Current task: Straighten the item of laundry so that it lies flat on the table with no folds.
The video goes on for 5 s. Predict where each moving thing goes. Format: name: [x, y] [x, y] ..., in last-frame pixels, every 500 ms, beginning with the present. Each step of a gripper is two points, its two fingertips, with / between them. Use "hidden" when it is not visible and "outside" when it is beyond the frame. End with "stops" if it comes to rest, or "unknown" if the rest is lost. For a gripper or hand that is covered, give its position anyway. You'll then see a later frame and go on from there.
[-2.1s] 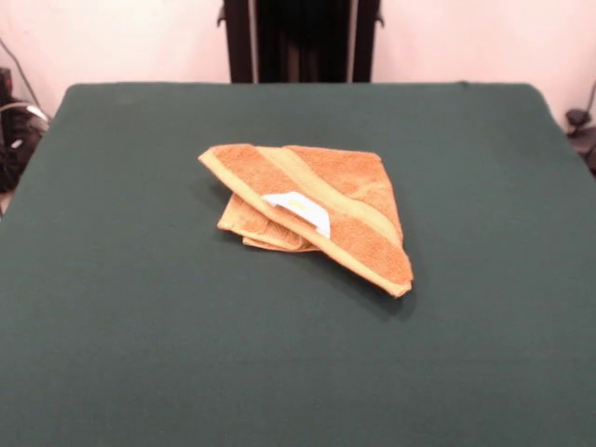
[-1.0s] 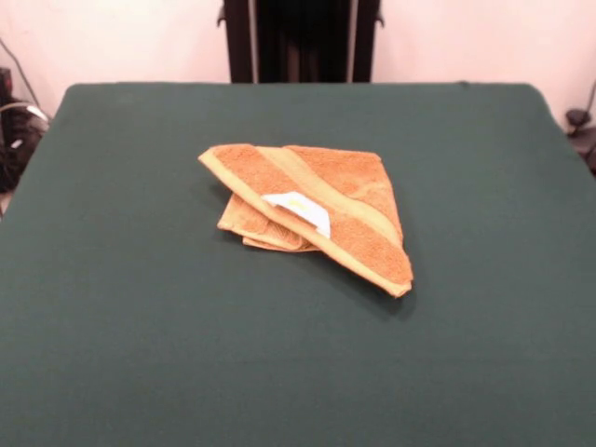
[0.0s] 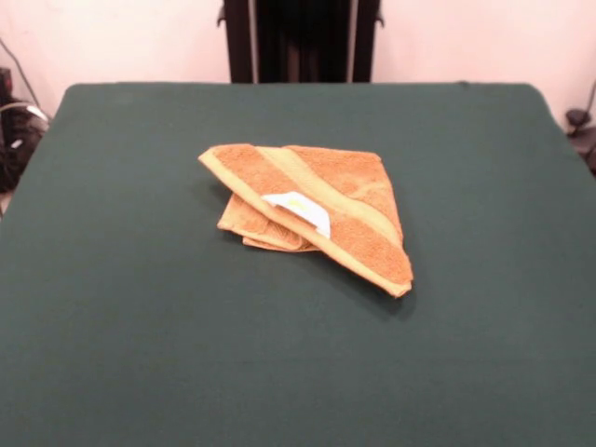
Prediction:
gripper: outside outside outside outside outside outside outside outside outside outside [397, 62]/[335, 49]

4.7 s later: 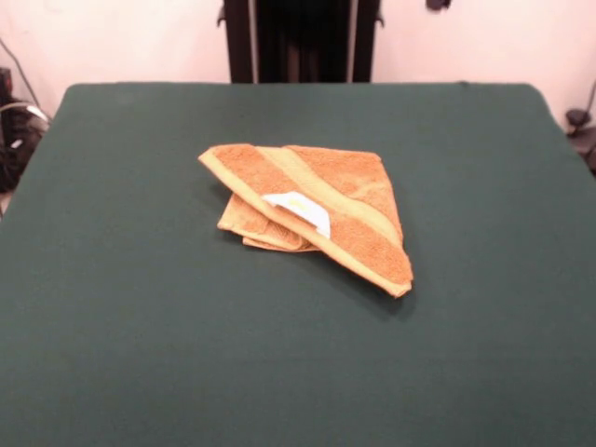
gripper: [426, 7]/outside [414, 36]/[349, 23] outside outside [421, 57]/[347, 41] [405, 154]/[342, 142] [418, 202]/[351, 190] [392, 220]/[318, 206] [357, 242]/[282, 227] [323, 260]/[249, 245] [282, 267]/[206, 250]

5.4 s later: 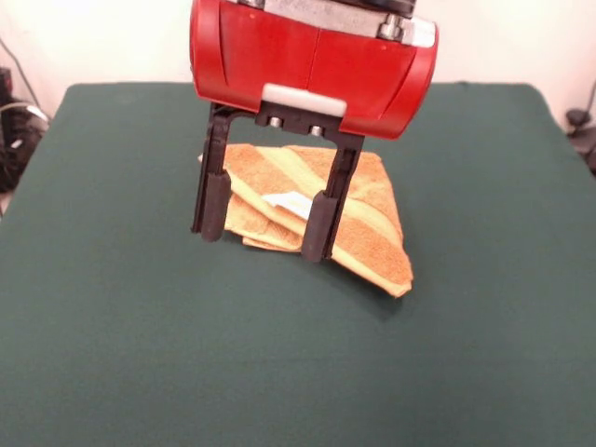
gripper: [293, 264]/[213, 247] [293, 262]/[213, 246] [299, 231]/[219, 216] [306, 138]/[227, 123] [315, 94]/[239, 79] [319, 95]/[247, 82] [379, 113]/[309, 102] [406, 174]/[332, 162] [388, 204]/[316, 192] [324, 225]/[256, 212] [315, 234]/[247, 220]

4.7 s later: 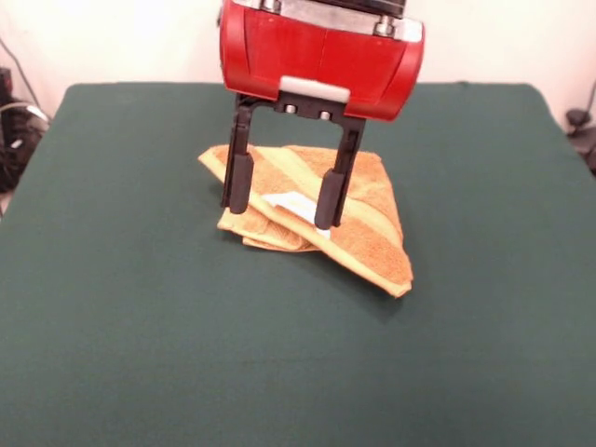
gripper: [312, 228]/[244, 215] [324, 240]/[256, 228] [336, 274]/[277, 264] [354, 291]/[300, 283] [352, 299]/[300, 292] [349, 229]/[297, 221] [349, 154]/[294, 144] [350, 138]/[294, 128] [350, 143]/[293, 132] [349, 153]/[293, 142] [349, 161]/[292, 150]

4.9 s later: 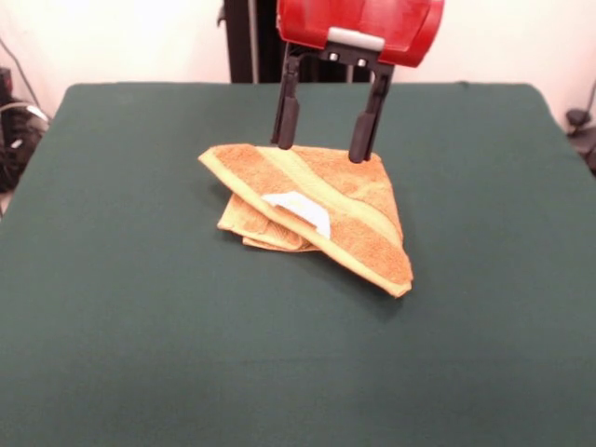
gripper: [349, 160]/[292, 149] [354, 165]/[298, 154] [374, 180]/[321, 171] [378, 189]/[326, 181] [373, 188]/[322, 179] [359, 184]/[308, 175] [359, 184]/[308, 175] [359, 189]/[308, 179] [346, 216]/[298, 208] [355, 259]/[311, 253] [360, 269]/[319, 264]

